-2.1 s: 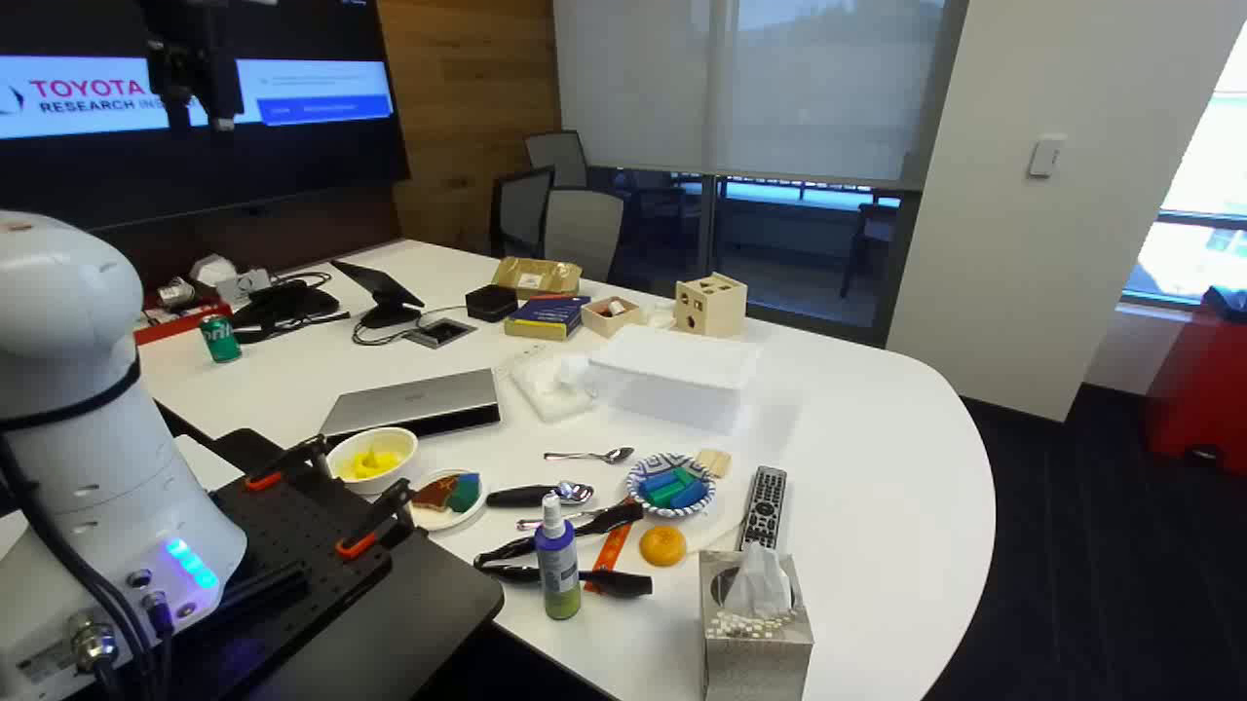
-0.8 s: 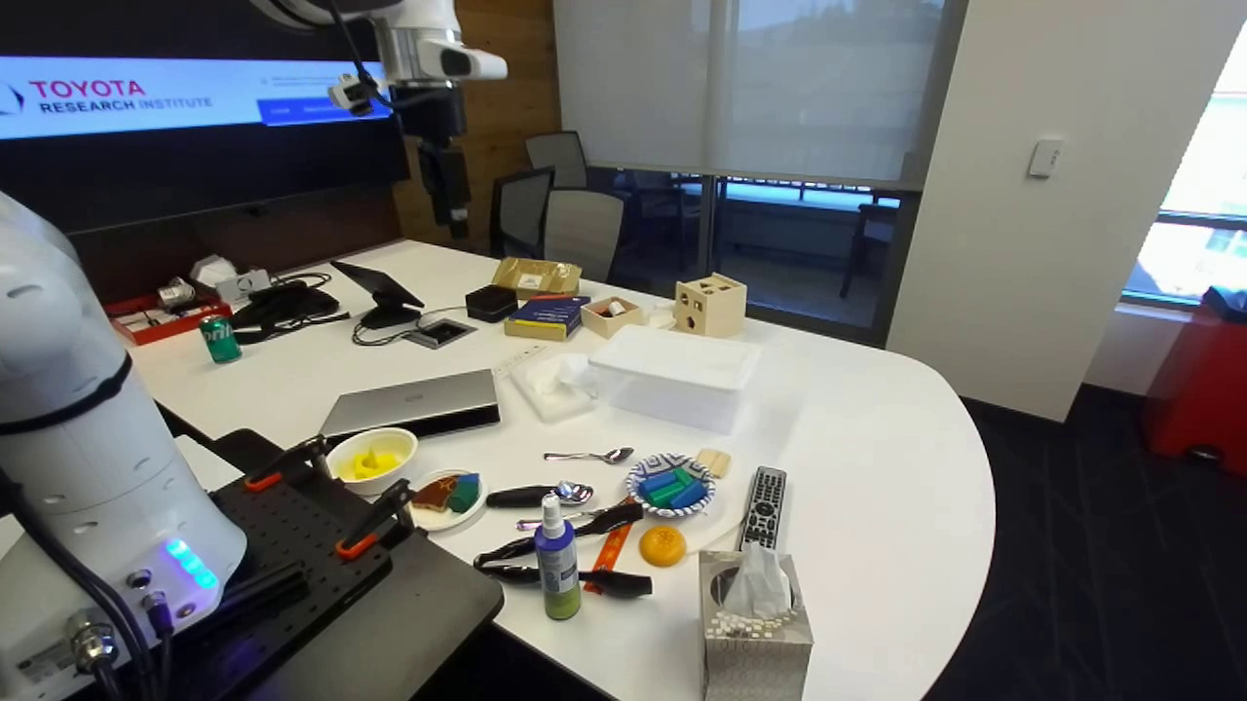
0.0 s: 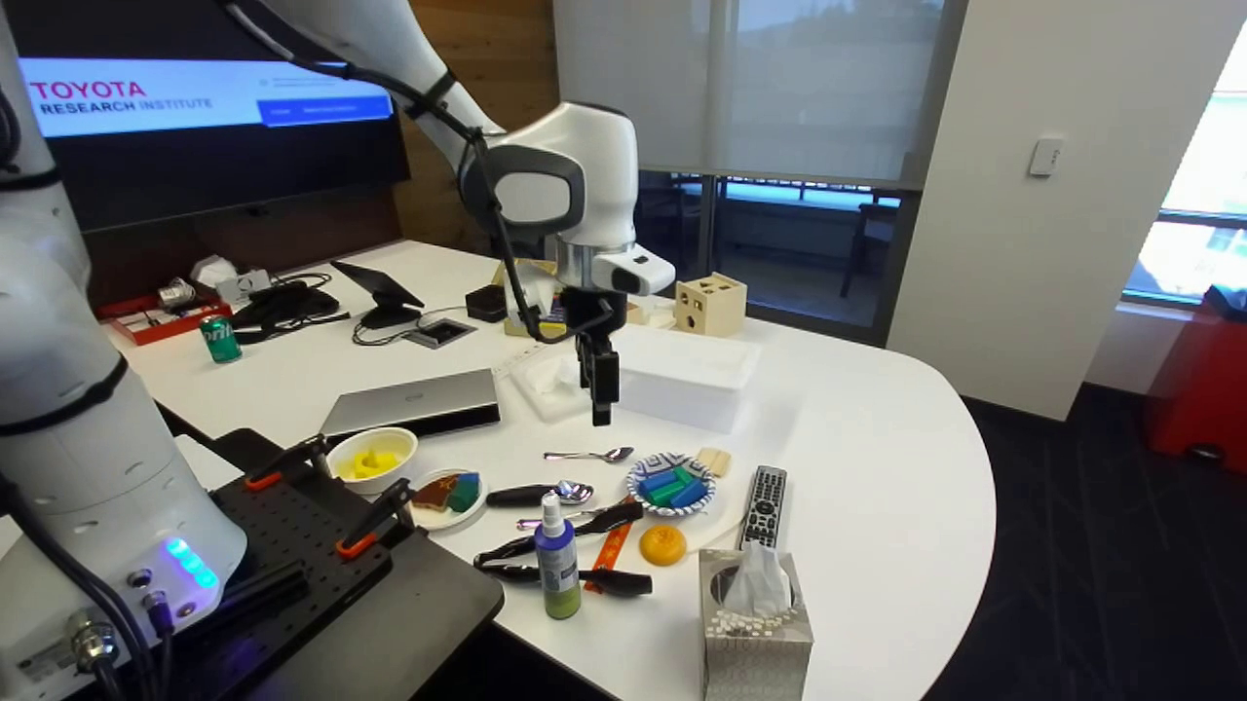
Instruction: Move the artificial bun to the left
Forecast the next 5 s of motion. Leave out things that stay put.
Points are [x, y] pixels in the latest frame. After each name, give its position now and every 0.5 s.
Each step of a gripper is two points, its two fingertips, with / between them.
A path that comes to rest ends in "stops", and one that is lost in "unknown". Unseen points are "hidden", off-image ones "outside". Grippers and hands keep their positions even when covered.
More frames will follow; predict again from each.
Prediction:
gripper: [604, 423]/[590, 388] [615, 486]/[611, 447] [624, 487]/[619, 449] [646, 498]/[636, 465] [655, 527]/[635, 497] [695, 538]/[652, 516] [698, 545]/[647, 526] [696, 555]/[643, 535] [692, 553]/[639, 535] [692, 553]/[649, 539] [707, 564]/[663, 548]

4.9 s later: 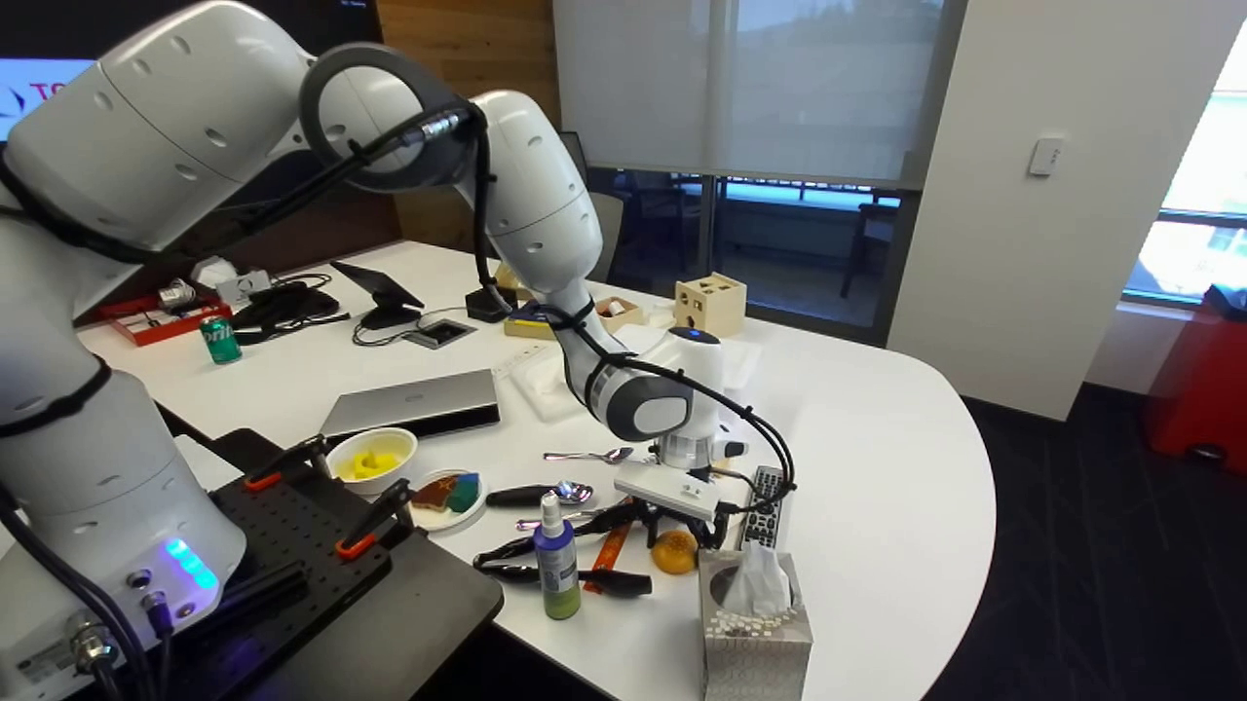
orange artificial bun: [676, 553] [674, 527] [618, 484] [544, 451] [503, 439] [494, 446] [486, 441] [456, 439] [429, 431] [409, 425] [386, 432]
gripper: [699, 560]/[656, 545] [701, 542]/[660, 525] [640, 493]/[605, 475] [555, 460]/[535, 443] [509, 449]/[496, 434] [503, 452]/[491, 439] [498, 452]/[485, 439] [467, 446]/[451, 434] [436, 441]/[421, 428] [421, 432]/[408, 418] [392, 439]/[379, 424]

